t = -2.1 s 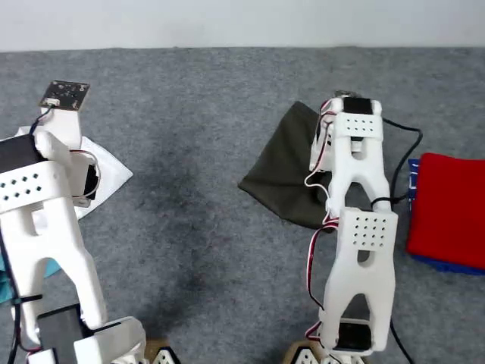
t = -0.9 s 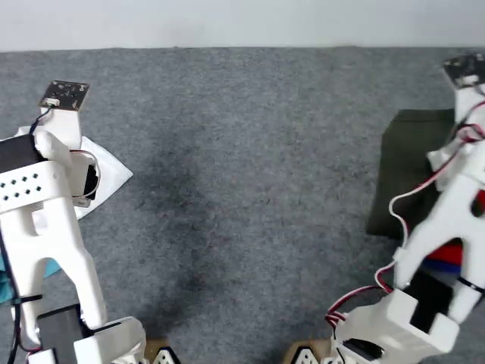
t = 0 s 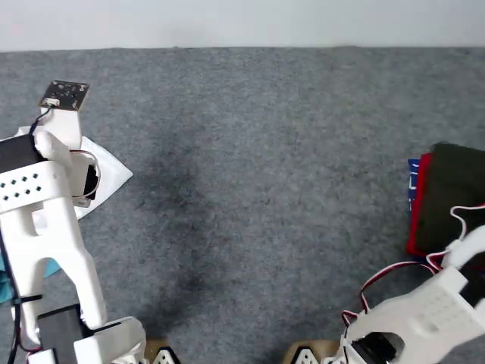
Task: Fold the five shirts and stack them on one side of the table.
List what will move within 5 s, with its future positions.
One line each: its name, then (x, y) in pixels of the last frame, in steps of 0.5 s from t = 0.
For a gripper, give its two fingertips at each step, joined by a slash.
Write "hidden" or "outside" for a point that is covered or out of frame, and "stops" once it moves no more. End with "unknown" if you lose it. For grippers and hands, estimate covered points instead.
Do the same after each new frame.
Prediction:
white printed T-shirt: (47, 186) (47, 186) (47, 186) (47, 186) (47, 186) (47, 186) (47, 186) (58, 183) (126, 175) (231, 167) (227, 159)
left gripper: (85, 187)/(77, 188) (85, 187)/(77, 188) (84, 187)/(76, 188) (84, 188)/(75, 189) (93, 195)/(73, 191) (111, 188)/(86, 177) (119, 173)/(105, 164) (145, 143)/(139, 140) (227, 117)/(220, 113) (332, 102)/(324, 96) (244, 52)/(234, 47)
right gripper: outside outside outside (429, 196)/(449, 190) (416, 221)/(434, 216) (417, 237)/(433, 233) (438, 244)/(453, 242) (454, 245)/(469, 243) (446, 254)/(461, 251) (428, 267)/(443, 265) (424, 265)/(440, 262)

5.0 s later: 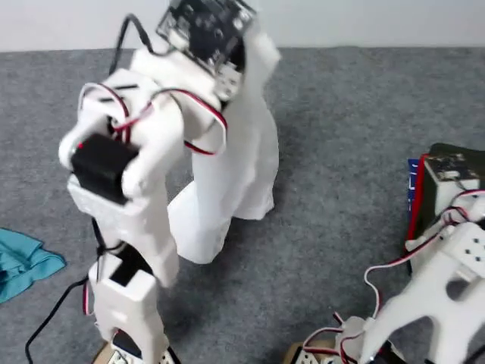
white printed T-shirt: (227, 159) (212, 171) (203, 183) (202, 186) (202, 187) (202, 187) (203, 186) (211, 187) (223, 191) (228, 193) (231, 195)
left gripper: (244, 52)/(234, 47) (167, 96)/(159, 91) (121, 168)/(114, 165) (110, 184)/(104, 180) (108, 187)/(102, 183) (108, 187)/(102, 183) (104, 182)/(97, 178) (103, 175)/(94, 169) (124, 194)/(115, 178) (154, 240)/(152, 203) (178, 275)/(182, 228)
right gripper: (424, 265)/(440, 262) (385, 250)/(400, 243) (350, 233)/(366, 223) (284, 216)/(302, 202) (256, 212)/(275, 196) (252, 215)/(267, 203) (275, 200)/(281, 194) (314, 175)/(320, 170) (336, 162)/(342, 156) (345, 163)/(351, 157) (352, 165)/(358, 158)

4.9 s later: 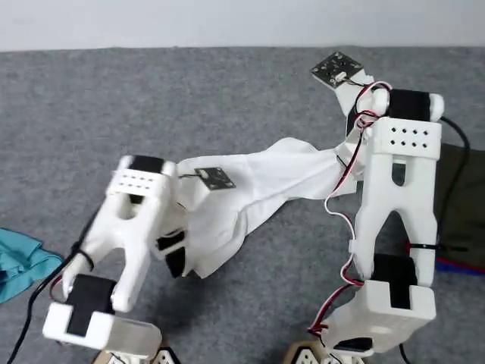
white printed T-shirt: (231, 195) (231, 195) (236, 195) (250, 184) (211, 121) (198, 179) (194, 217) (203, 224) stops
left gripper: (177, 277)/(182, 224) (182, 266)/(184, 243) (176, 243)/(177, 235) (137, 165)/(131, 158) (27, 20)/(17, 14) (49, 78)/(38, 72) (80, 138)/(70, 132) (123, 199)/(117, 194) (132, 218)/(127, 212) stops
right gripper: (352, 165)/(358, 158) (352, 165)/(358, 158) (358, 163)/(365, 157) (376, 141)/(382, 135) (413, 102)/(421, 96) (356, 155)/(363, 149) (317, 194)/(323, 188) (303, 212)/(310, 206) (295, 196)/(313, 180) (286, 223)/(307, 212) (288, 204)/(308, 193)

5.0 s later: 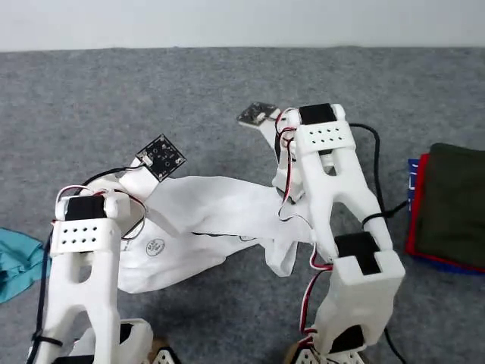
white printed T-shirt: (205, 226) (206, 224) (212, 214) (208, 214) (201, 215) (193, 216) stops
left gripper: (133, 218)/(127, 213) (132, 217)/(127, 212) (130, 207)/(125, 202) (122, 193)/(117, 188) (103, 191)/(97, 187) (84, 190)/(78, 186) stops
right gripper: (288, 204)/(308, 193) (292, 202)/(299, 198) (302, 158)/(308, 153) (299, 181)/(307, 173) (265, 215)/(277, 203) (231, 250)/(247, 234) (253, 211)/(271, 199) (257, 198)/(273, 188) (265, 206)/(273, 202) (265, 206)/(271, 201) (269, 178)/(275, 172)

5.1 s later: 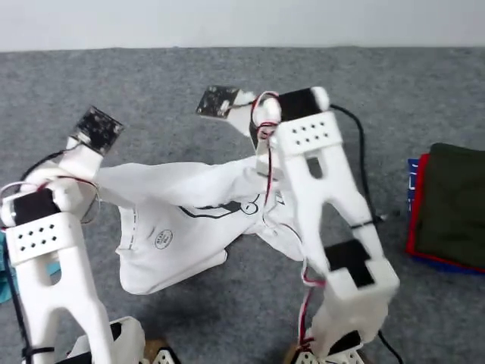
white printed T-shirt: (194, 215) (197, 168) (217, 138) (225, 166) (225, 209) (228, 212) (231, 208) (234, 205) (235, 212) (236, 229) (236, 234)
left gripper: (85, 191)/(79, 187) (39, 100)/(30, 97) outside outside (52, 95)/(43, 89) (116, 95)/(109, 90) (128, 111)/(122, 106) (141, 128)/(136, 122) (145, 167)/(142, 159) (154, 255)/(154, 248) (151, 285)/(152, 278)
right gripper: (271, 171)/(277, 165) (352, 106)/(359, 99) (423, 84)/(436, 74) (452, 109)/(465, 99) (406, 145)/(416, 138) (367, 151)/(373, 145) (362, 156)/(368, 149) (358, 161)/(363, 154) (357, 179)/(361, 172) (363, 221)/(365, 213) (363, 244)/(365, 237)

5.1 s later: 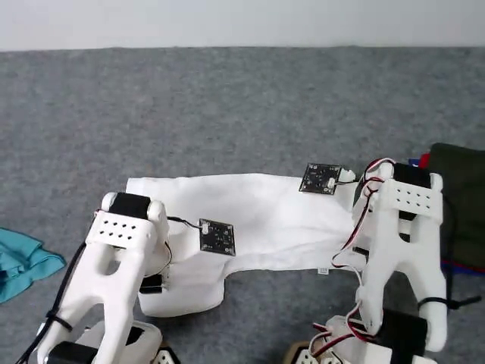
white printed T-shirt: (236, 234) (236, 236) (236, 236) (236, 237) (235, 237) (236, 237) (237, 235) (237, 235) (240, 238) (242, 240) (244, 242)
left gripper: (150, 288)/(151, 281) (149, 294)/(150, 286) (145, 281)/(142, 272) (141, 264)/(133, 253) (137, 246)/(123, 234) (118, 240)/(103, 231) (94, 236)/(79, 231) (55, 256)/(41, 256) (46, 264)/(32, 265) (37, 273)/(23, 274) (32, 278)/(18, 279)
right gripper: (362, 248)/(365, 240) (363, 261)/(365, 253) (359, 251)/(363, 242) (353, 236)/(361, 226) (347, 221)/(359, 210) (335, 208)/(348, 196) (320, 194)/(335, 183) (262, 220)/(276, 206) (245, 247)/(255, 235) (228, 274)/(233, 263) (217, 290)/(221, 281)

